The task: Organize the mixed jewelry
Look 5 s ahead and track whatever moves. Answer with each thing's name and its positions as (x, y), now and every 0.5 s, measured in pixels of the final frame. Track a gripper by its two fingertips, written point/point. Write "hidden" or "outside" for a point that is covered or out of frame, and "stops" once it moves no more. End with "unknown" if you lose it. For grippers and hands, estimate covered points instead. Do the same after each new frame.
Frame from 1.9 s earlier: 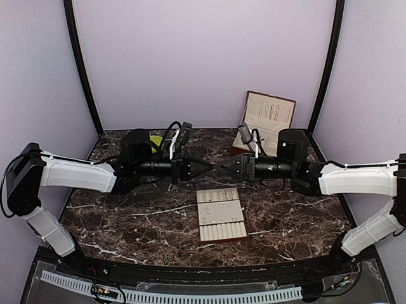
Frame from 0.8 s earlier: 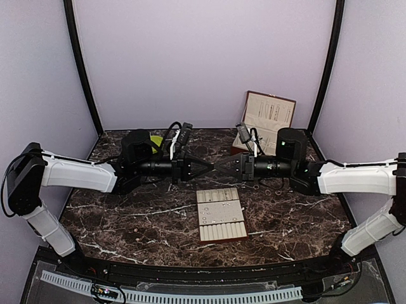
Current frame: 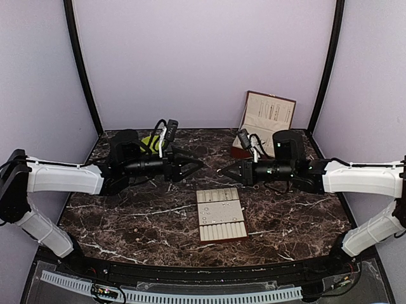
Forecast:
silver ring: (219, 171) (227, 191) (235, 211) (242, 220) (246, 224) hidden (225, 200) (221, 186) (221, 186) (221, 185) (219, 182)
robot's left gripper: (197, 156)/(202, 163) (168, 141)/(181, 145) (154, 141)/(169, 146) (154, 144)/(169, 149) (154, 144)/(169, 149) (163, 153)/(176, 157) (202, 188)/(211, 189) (217, 192)/(221, 192) (220, 191)/(221, 191) (221, 190)/(221, 190) (220, 187)/(220, 187)
robot's right gripper: (222, 172)/(223, 172) (229, 185)/(229, 185) (238, 208)/(238, 208) (244, 221)/(244, 221) (249, 222)/(249, 222) (243, 221)/(244, 221) (227, 194)/(229, 194) (224, 186)/(225, 185) (223, 186)/(225, 186) (223, 186)/(225, 186) (221, 182)/(233, 180)

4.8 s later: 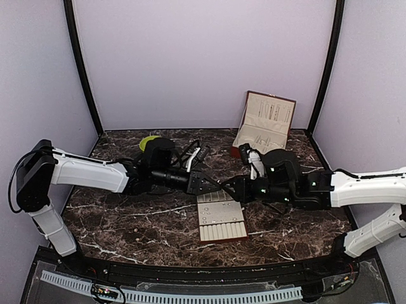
silver ring: (219, 183) (219, 181) (219, 181) (219, 181) (219, 181) (219, 181) (230, 189) (240, 196) (235, 196) (229, 195) (228, 194)
robot's left gripper: (220, 188)/(220, 188) (219, 187)/(219, 187) (218, 187)/(218, 187) (218, 187)/(218, 187) (218, 187)/(218, 187) (218, 187)/(218, 187) (214, 182)/(215, 188) (191, 164)/(196, 169) (215, 190)/(220, 193) (224, 194)/(227, 195) (227, 195)/(227, 195)
robot's right gripper: (222, 185)/(230, 184) (225, 180)/(236, 179) (224, 182)/(227, 182) (222, 183)/(223, 183) (222, 181)/(222, 181) (222, 180)/(222, 181) (229, 183)/(229, 183) (244, 196)/(244, 196) (234, 199)/(235, 199) (230, 195)/(231, 195) (229, 195)/(230, 194)

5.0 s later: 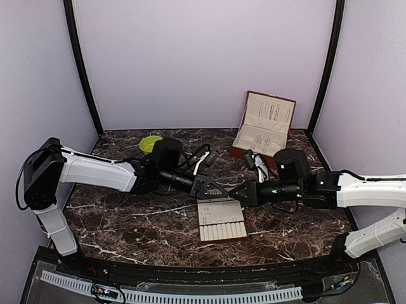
silver ring: (228, 194) (223, 173) (219, 159) (216, 156) (216, 154) (216, 154) (215, 152) (214, 151) (216, 150) (226, 164) (241, 203)
robot's left gripper: (227, 195)/(227, 195) (224, 181)/(225, 181) (217, 157)/(217, 157) (214, 157)/(215, 157) (213, 154)/(213, 154) (214, 153)/(214, 153) (213, 153)/(214, 153) (213, 152)/(213, 152) (212, 153)/(214, 153) (201, 151)/(207, 152) (168, 136)/(179, 139)
robot's right gripper: (229, 194)/(230, 194) (231, 180)/(240, 179) (223, 165)/(227, 165) (222, 159)/(224, 159) (220, 159)/(220, 159) (218, 158)/(218, 158) (217, 155)/(217, 155) (217, 153)/(217, 153) (218, 152)/(218, 152) (230, 162)/(230, 162) (245, 212)/(245, 212)

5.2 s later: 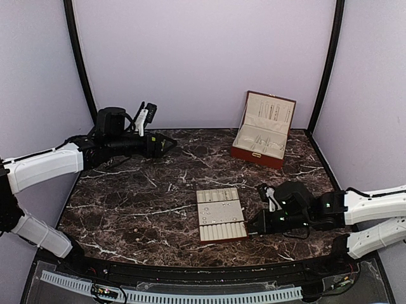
robot's left gripper: (163, 140)/(176, 143) (162, 142)/(175, 145) (162, 143)/(175, 146) (162, 143)/(175, 146) (161, 143)/(174, 146) (161, 143)/(174, 146) (161, 143)/(174, 147) (160, 142)/(173, 145) (156, 142)/(170, 145) (147, 138)/(162, 140) (147, 139)/(162, 140)
robot's right gripper: (248, 225)/(248, 225) (245, 227)/(245, 227) (246, 228)/(246, 228) (244, 229)/(244, 229) (242, 229)/(242, 229) (240, 230)/(240, 230) (240, 230)/(240, 230) (241, 223)/(250, 222) (258, 194)/(267, 195) (283, 185)/(290, 186) (279, 188)/(282, 188)

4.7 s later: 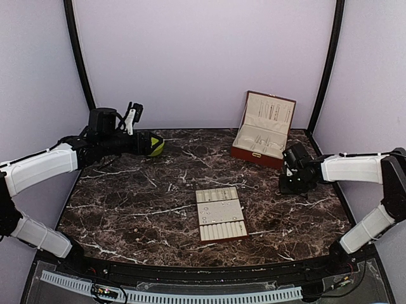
silver ring: (278, 193) (278, 193) hidden hidden hidden (271, 188) (258, 186) (245, 187) (235, 189) stops
robot's left gripper: (147, 138)/(162, 140) (147, 139)/(162, 140) (147, 139)/(162, 140) (147, 139)/(162, 140) (147, 138)/(162, 140) (146, 139)/(162, 141) (160, 144)/(171, 149) (205, 173)/(209, 192) (224, 182)/(228, 199) (231, 182)/(234, 196) (235, 185)/(236, 194)
robot's right gripper: (282, 189)/(287, 189) (276, 189)/(279, 188) (276, 191)/(278, 191) (276, 192)/(278, 192) (274, 191)/(275, 191) (271, 185)/(271, 185) (261, 187)/(261, 187) (242, 183)/(242, 183) (236, 189)/(236, 189) stops

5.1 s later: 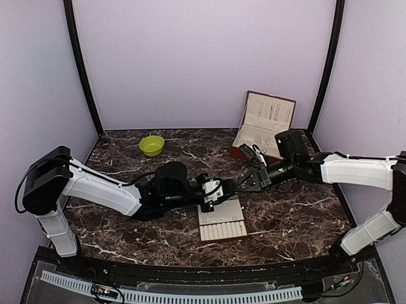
silver ring: (233, 189) (233, 189) hidden (214, 181) (214, 190) (214, 197) (213, 197) (216, 197) (226, 204) (236, 219) (237, 222)
robot's left gripper: (235, 185)/(236, 193) (233, 189)/(233, 191) (232, 191)/(232, 191) (212, 183)/(212, 183) (214, 193)/(214, 194) (211, 203)/(211, 203) (211, 204)/(211, 204) (211, 203)/(211, 205) (191, 163)/(195, 176) (169, 143)/(180, 152) (168, 141)/(179, 150)
robot's right gripper: (233, 190)/(233, 190) (233, 189)/(233, 189) (232, 187)/(233, 188) (236, 176)/(239, 177) (221, 187)/(224, 185) (214, 187)/(216, 186) (212, 196)/(212, 196) (212, 195)/(212, 195) (227, 200)/(228, 200) (235, 216)/(236, 216) (236, 220)/(236, 220)

